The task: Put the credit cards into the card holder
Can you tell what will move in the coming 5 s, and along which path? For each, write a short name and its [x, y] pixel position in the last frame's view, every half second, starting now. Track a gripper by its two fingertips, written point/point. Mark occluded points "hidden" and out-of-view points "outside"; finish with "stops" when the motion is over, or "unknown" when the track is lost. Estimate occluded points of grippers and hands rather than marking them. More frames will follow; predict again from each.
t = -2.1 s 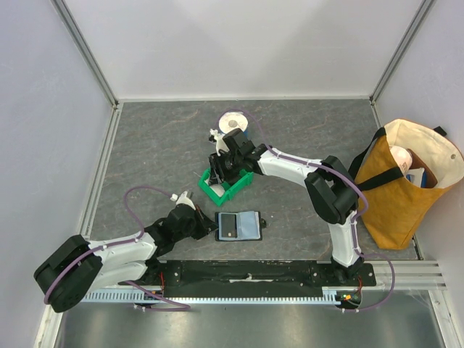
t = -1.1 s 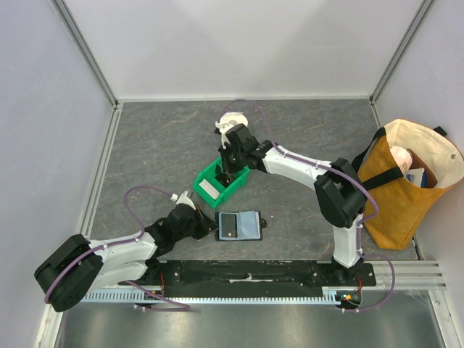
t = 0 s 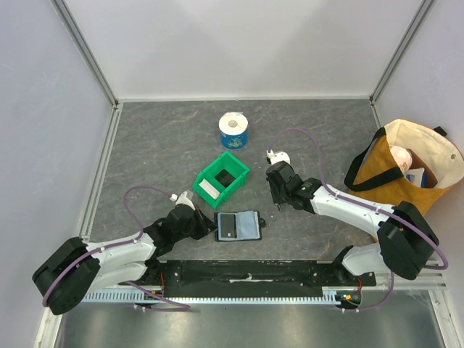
black credit card: [278, 206] [278, 207] [277, 207] [271, 208] [253, 213] [255, 222] hidden hidden [237, 220] [242, 220] [242, 224]
robot's right gripper: [277, 194]/[277, 194] [276, 197]/[276, 197] [277, 199]/[277, 199] [272, 193]/[272, 193] [253, 215]/[253, 215] [257, 218]/[257, 218] [257, 220]/[257, 220] [248, 221]/[248, 221] [229, 220]/[229, 220] [246, 221]/[246, 221] [243, 223]/[243, 223]

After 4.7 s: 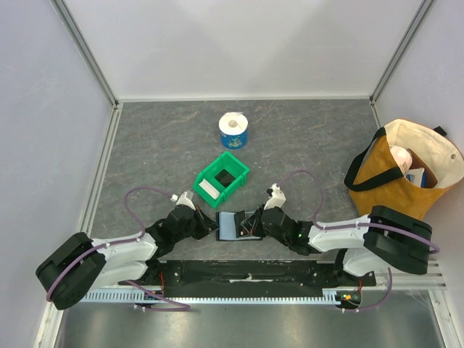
black credit card: [241, 223] [243, 224] [243, 225] [240, 225] [233, 225] [232, 225] [230, 226] [228, 226] [226, 227] stops
robot's right gripper: [242, 223]/[242, 223] [245, 224]/[245, 224] [246, 225]/[246, 225] [242, 226]/[242, 226] [237, 225]/[238, 226] [232, 222]/[243, 224] [229, 225]/[238, 225] [232, 226]/[234, 226] [223, 204]/[236, 203] [207, 179]/[222, 175] [202, 185]/[216, 179]

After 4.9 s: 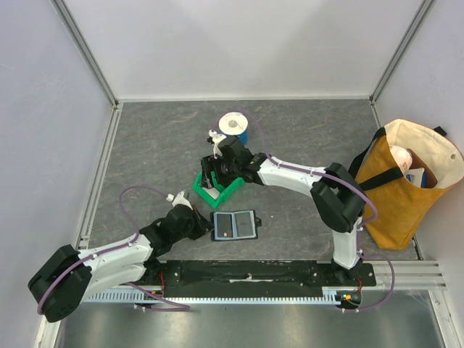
robot's right gripper: [202, 185]/[217, 179] [202, 192]/[216, 186] [204, 191]/[214, 187] [206, 187]/[212, 184] [203, 187]/[215, 182] [203, 191]/[213, 187] [205, 189]/[210, 187] [208, 185]/[209, 185] [210, 188]/[210, 188] [213, 189]/[213, 189] [213, 181]/[213, 181]

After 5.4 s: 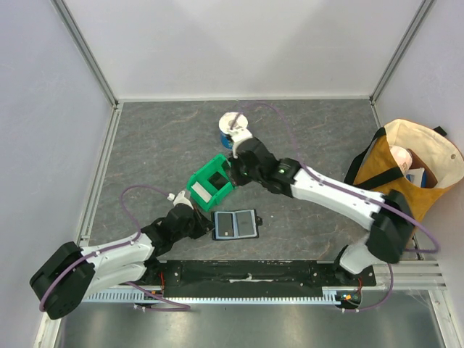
black card holder with clear sleeves: [235, 225] [238, 228] [240, 231] [240, 231] [240, 232] [237, 234] [234, 234] [233, 238] [236, 236] stops
black credit card: [225, 225] [228, 228] [230, 231] [230, 231] [229, 232] [228, 233] [231, 232] [242, 237] hidden hidden hidden
black credit card: [229, 173] [248, 205] [252, 224] [251, 231] [239, 233] [240, 229] [250, 229] [249, 230] [240, 231] stops
robot's left gripper: [215, 226]/[215, 226] [221, 231]/[221, 231] [220, 232]/[220, 232] [220, 232]/[220, 232] [220, 232]/[220, 232] [218, 230]/[218, 230] [219, 228]/[219, 228] [213, 239]/[213, 239] [216, 237]/[216, 237] stops
robot's right gripper: [231, 174]/[231, 174] [249, 217]/[249, 217] [253, 220]/[253, 220] [252, 227]/[252, 227] [241, 226]/[241, 226] [243, 221]/[243, 221] [249, 216]/[249, 216] [249, 223]/[249, 223] [240, 233]/[240, 233] stops

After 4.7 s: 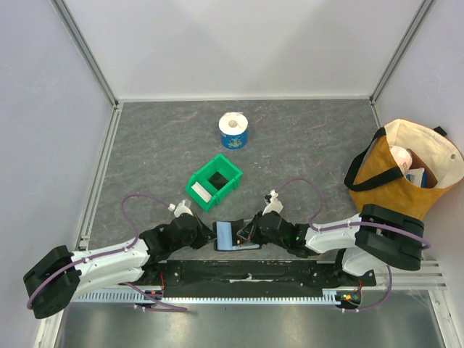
black credit card: [238, 233] [238, 234] [236, 235] [234, 236] [231, 236] [228, 235] [225, 235] [223, 235] [223, 236] [224, 234] [233, 230]
robot's left gripper: [218, 236]/[218, 236] [217, 235]/[217, 235] [217, 235]/[217, 235] [217, 235]/[217, 235] [217, 236]/[217, 236] [217, 235]/[217, 235] [217, 235]/[217, 235] [214, 235]/[214, 235] [214, 236]/[214, 236] [215, 234]/[215, 234] [227, 224]/[227, 224]
robot's right gripper: [238, 234]/[238, 234] [238, 238]/[238, 238] [235, 238]/[235, 238] [233, 235]/[243, 237] [230, 235]/[239, 236] [226, 237]/[234, 236] [226, 235]/[235, 234] [241, 226]/[255, 225] [254, 234]/[271, 232] [261, 227]/[263, 227] [267, 229]/[267, 229]

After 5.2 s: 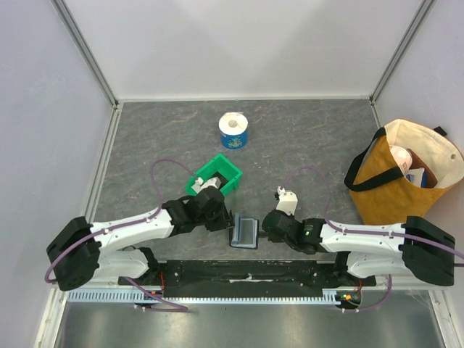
robot's left gripper: [233, 225]/[234, 224] [246, 232]/[254, 231] [242, 226]/[242, 226] [246, 232]/[246, 232] [247, 232]/[247, 232] [243, 232]/[249, 231] [235, 233]/[247, 232] stops
robot's right gripper: [269, 230]/[269, 230] [270, 230]/[270, 230] [270, 230]/[270, 230] [261, 228]/[261, 228] [251, 230]/[256, 229] [261, 225]/[263, 225] [264, 233]/[264, 233] [260, 234]/[260, 234] [258, 231]/[258, 231] [255, 231]/[255, 231] [254, 231]/[254, 231]

